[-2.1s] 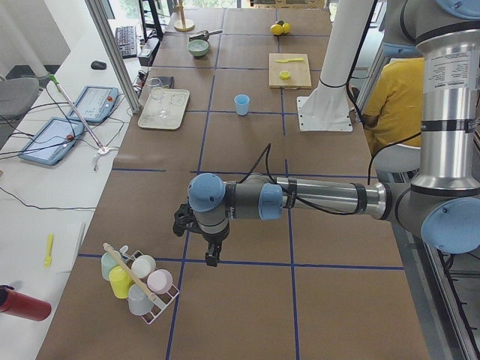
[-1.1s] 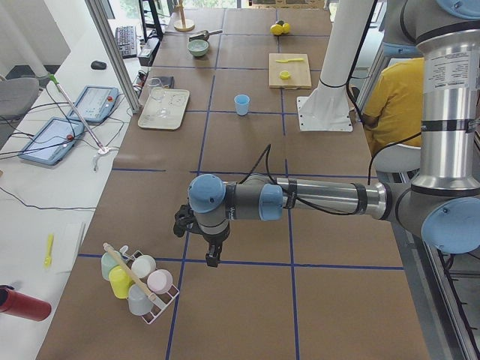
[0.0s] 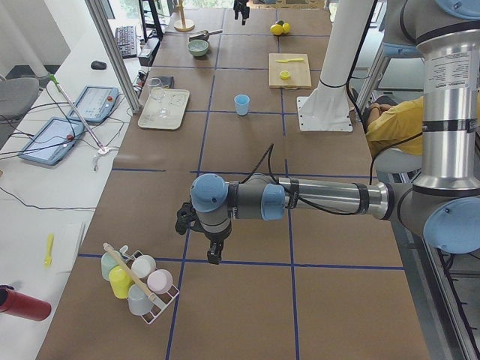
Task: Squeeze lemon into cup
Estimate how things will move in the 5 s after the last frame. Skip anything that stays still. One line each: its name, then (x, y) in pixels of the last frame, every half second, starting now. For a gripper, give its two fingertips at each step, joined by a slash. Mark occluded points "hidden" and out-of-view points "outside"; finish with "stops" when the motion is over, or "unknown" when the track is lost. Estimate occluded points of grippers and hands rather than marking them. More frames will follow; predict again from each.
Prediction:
robot's right gripper: (242, 25)/(235, 19) (256, 45)/(252, 39) (270, 63)/(267, 56) (280, 74)/(277, 66) (282, 78)/(280, 69) (283, 79)/(280, 71) (283, 79)/(280, 71) (283, 79)/(280, 72) (282, 78)/(280, 72) (282, 76)/(280, 70) (279, 74)/(278, 70)

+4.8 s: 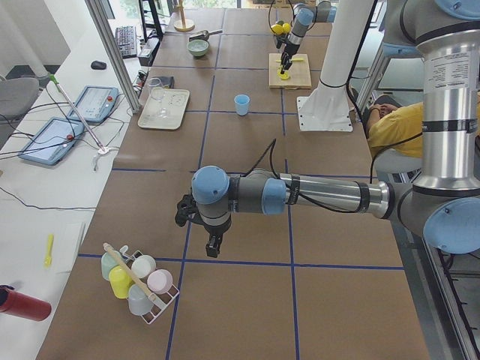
yellow lemon slice: (283, 73) (274, 74) (265, 75) (256, 80) (244, 88) (243, 93) (243, 94) hidden hidden hidden hidden
robot's left gripper: (216, 251)/(224, 225) (217, 251)/(224, 225) (217, 251)/(224, 225) (217, 252)/(225, 226) (220, 254)/(227, 227) (220, 254)/(227, 227) (219, 253)/(227, 227) (220, 254)/(227, 227) (215, 250)/(224, 224) (200, 238)/(212, 214) (171, 207)/(190, 189)
robot's right gripper: (280, 74)/(279, 69) (277, 76)/(276, 72) (268, 76)/(267, 72) (250, 81)/(251, 75) (240, 90)/(240, 85) (240, 96)/(240, 91) (240, 97)/(240, 91) (241, 97)/(240, 85) (230, 80)/(229, 69) (220, 44)/(217, 36) (224, 16)/(222, 8)

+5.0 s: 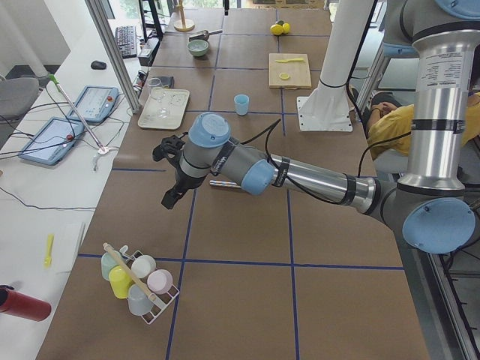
metal muddler with black tip: (233, 185) (233, 185) (233, 185) (233, 185) (233, 185) (233, 185) (233, 180) (231, 169) (229, 157) (226, 110) (229, 90)
robot's left gripper: (170, 206)/(190, 188) (180, 187)/(201, 171) (198, 184)/(209, 165) (210, 187)/(216, 170) (214, 191)/(219, 176) (215, 192)/(221, 178) (217, 188)/(221, 179) (218, 185)/(220, 180) (215, 163)/(218, 158) (211, 98)/(215, 94) (216, 60)/(220, 56)
robot's right gripper: (226, 15)/(224, 7) (241, 5)/outside (248, 3)/outside stops

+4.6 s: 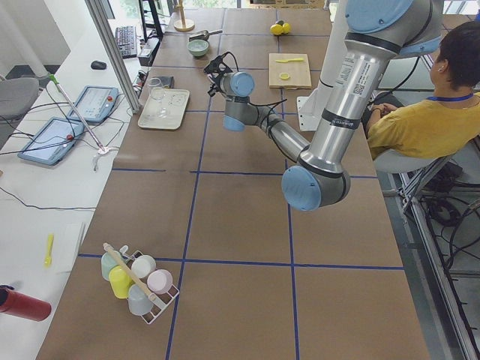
metal muddler with black tip: (226, 97) (230, 88) (234, 78) (237, 75) (238, 81) (239, 87) (241, 85) (237, 69) (232, 72) (225, 82) (222, 112)
robot's left gripper: (212, 87)/(216, 83) (219, 56)/(224, 53) (228, 57)/(233, 54) (230, 63)/(235, 61) (231, 69)/(236, 67) (233, 78)/(237, 76) (234, 75)/(238, 73) (232, 57)/(237, 55) (225, 45)/(229, 43) (214, 67)/(219, 65) (206, 107)/(210, 105)

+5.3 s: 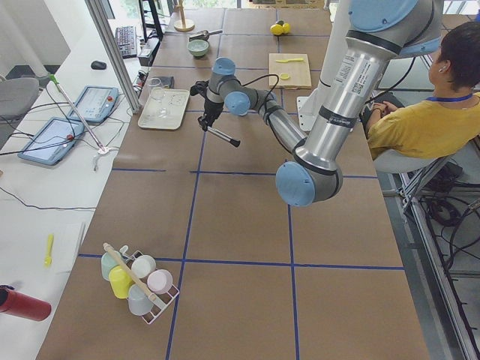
metal muddler with black tip: (221, 135) (225, 154) (227, 166) (228, 175) (229, 183) (231, 186) hidden hidden hidden hidden hidden
robot's left gripper: (205, 131)/(209, 128) (209, 158)/(211, 154) (212, 172)/(214, 168) (212, 186)/(213, 182) (213, 189)/(214, 185) (215, 189)/(217, 184) (208, 182)/(216, 170) (186, 196)/(201, 182) (202, 243)/(218, 224) (215, 263)/(226, 238) (217, 266)/(226, 240)

